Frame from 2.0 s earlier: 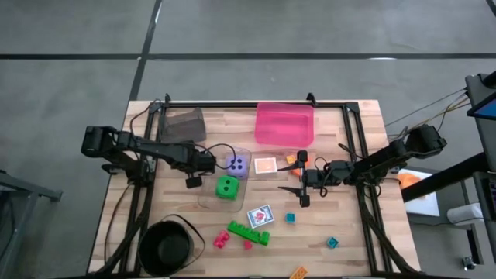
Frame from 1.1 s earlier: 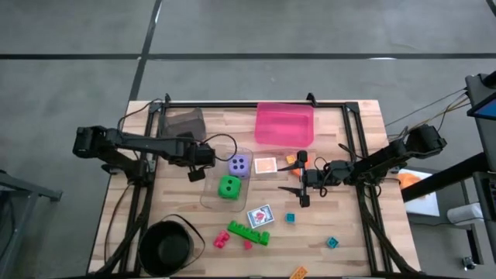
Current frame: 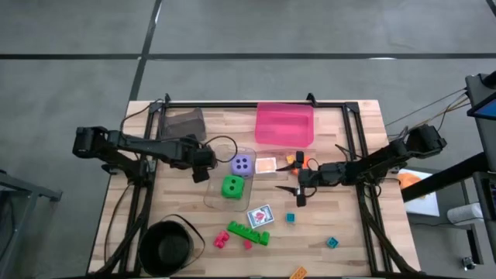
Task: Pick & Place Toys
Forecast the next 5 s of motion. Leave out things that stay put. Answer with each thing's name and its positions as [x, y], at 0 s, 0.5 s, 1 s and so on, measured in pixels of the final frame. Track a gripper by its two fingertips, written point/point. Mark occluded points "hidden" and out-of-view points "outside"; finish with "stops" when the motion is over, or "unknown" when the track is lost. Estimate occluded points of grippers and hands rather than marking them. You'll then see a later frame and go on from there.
small blue block: [290, 218] [290, 218] [290, 218] [290, 218] hidden hidden hidden hidden [268, 239] [259, 201] [274, 158]
robot's left gripper: [200, 149]/[204, 161] [208, 143]/[213, 155] [210, 151]/[213, 163] stops
robot's right gripper: [275, 186]/[275, 172] [283, 201]/[282, 188] [292, 220]/[290, 206] [289, 226]/[288, 212] [292, 229]/[291, 215] [290, 227]/[289, 213] [291, 225]/[290, 220] [289, 225]/[288, 220] [270, 242]/[268, 236] [258, 203]/[258, 198] [266, 141]/[268, 137]

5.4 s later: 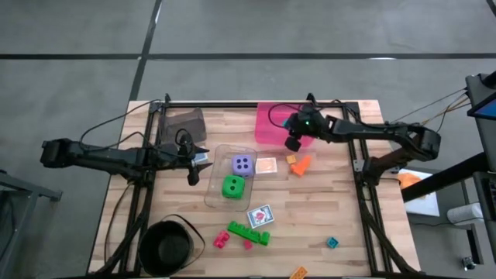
small blue block: [286, 123] hidden hidden [286, 139] stops
orange toy brick: [298, 274] [298, 274] [298, 274] [298, 274] [298, 274] hidden hidden hidden [295, 263] [295, 263] hidden
robot's right gripper: [285, 127]/[287, 124] [285, 134]/[290, 125] [280, 139]/[285, 128] [280, 183]/[280, 182] [299, 235]/[299, 234] [303, 270]/[303, 270] outside [302, 258]/[302, 258] [304, 243]/[304, 243] [300, 255]/[300, 251] [289, 273]/[293, 258]

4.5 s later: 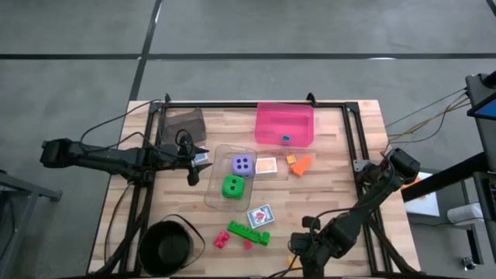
orange toy brick: [295, 263] hidden hidden hidden hidden hidden hidden hidden [251, 257] [230, 255] [218, 239]
robot's left gripper: [209, 152]/[212, 164] [209, 152]/[212, 164] [209, 152]/[211, 165] [209, 152]/[211, 165] [209, 152]/[211, 165] [209, 152]/[211, 165] [209, 152]/[211, 165] [210, 153]/[212, 166] [211, 159]/[210, 172] [201, 156]/[200, 170] [202, 157]/[201, 171]
robot's right gripper: [300, 253]/[300, 250] [290, 273]/[293, 258] [290, 276]/[295, 262] [296, 271]/[300, 257] [293, 273]/[297, 259] [293, 269]/[296, 259] [294, 265]/[295, 261] [280, 256]/[280, 252] [249, 258]/[249, 254] [229, 258]/[229, 254] [208, 242]/[207, 237]

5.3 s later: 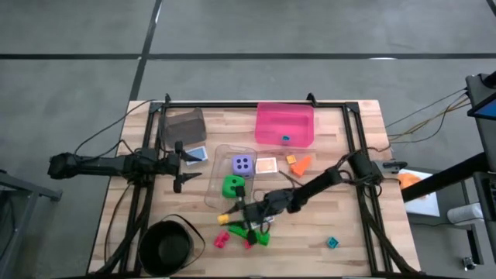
orange toy brick: [224, 219] [244, 186] [264, 153] [282, 127] [286, 126] [283, 127] [281, 127] stops
robot's right gripper: [220, 220]/[219, 215] [249, 183]/[249, 178] [270, 140]/[271, 137] [278, 129]/[280, 127] [284, 131]/[286, 129] [283, 132]/[288, 127] [281, 134]/[290, 126] [275, 135]/[285, 125] [272, 148]/[280, 135] [281, 180]/[286, 166] [294, 212]/[300, 197]

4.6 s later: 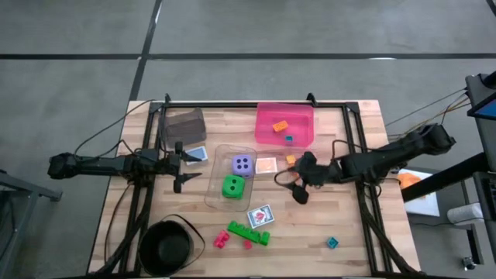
small blue block: [332, 243] hidden hidden hidden hidden [332, 243] hidden hidden [312, 240] [292, 238] [263, 236]
robot's right gripper: [282, 186]/[287, 172] [298, 220]/[304, 205] [319, 252]/[324, 234] [334, 253]/[342, 237] [330, 253]/[338, 238] [330, 249]/[338, 235] [330, 247]/[336, 236] [331, 246]/[334, 241] [322, 245]/[324, 240] [289, 241]/[290, 235] [259, 245]/[258, 237]

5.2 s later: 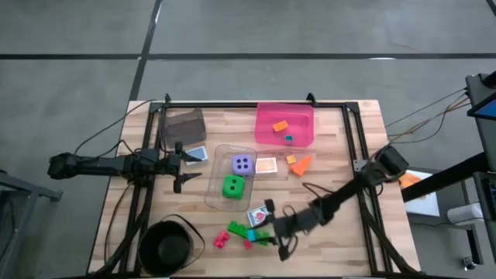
small blue block: [251, 235] [237, 190] [239, 145] [261, 130] [274, 122] hidden hidden hidden [291, 127] [298, 136] hidden
robot's right gripper: [250, 239]/[249, 232] [237, 193]/[235, 187] [237, 148]/[237, 143] [256, 123]/[258, 120] [276, 127]/[279, 123] [277, 130]/[281, 124] [275, 130]/[284, 120] [280, 135]/[289, 124] [279, 133]/[287, 121] [290, 145]/[298, 133] [288, 155]/[294, 142]

